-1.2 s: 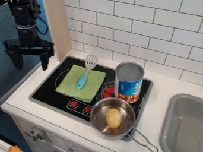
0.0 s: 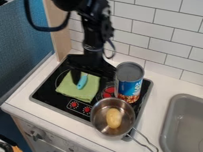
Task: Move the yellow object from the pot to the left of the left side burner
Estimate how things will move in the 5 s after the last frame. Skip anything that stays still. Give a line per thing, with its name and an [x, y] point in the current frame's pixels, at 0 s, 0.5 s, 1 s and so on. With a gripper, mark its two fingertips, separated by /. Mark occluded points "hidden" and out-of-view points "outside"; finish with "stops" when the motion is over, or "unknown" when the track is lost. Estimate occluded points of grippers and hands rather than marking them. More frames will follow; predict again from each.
yellow potato: [114, 118] [114, 118] [114, 118] [114, 118] [113, 118] [108, 111] [100, 100] [88, 89] [61, 78] [50, 74] [45, 73]
black robot gripper: [76, 83]/[101, 91] [91, 99]/[116, 108] [99, 109]/[123, 120] [100, 114]/[124, 124] [102, 117]/[123, 127] [98, 113]/[117, 120] [90, 102]/[109, 108] [78, 91]/[98, 96] [51, 82]/[70, 84] [41, 78]/[59, 78] [36, 78]/[53, 75]

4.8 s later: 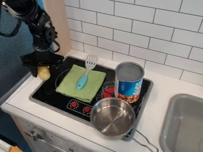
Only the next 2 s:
black robot gripper: [35, 76]/[52, 74] [38, 79]/[55, 77] [34, 81]/[56, 78] [35, 79]/[57, 76] [37, 73]/[60, 71]

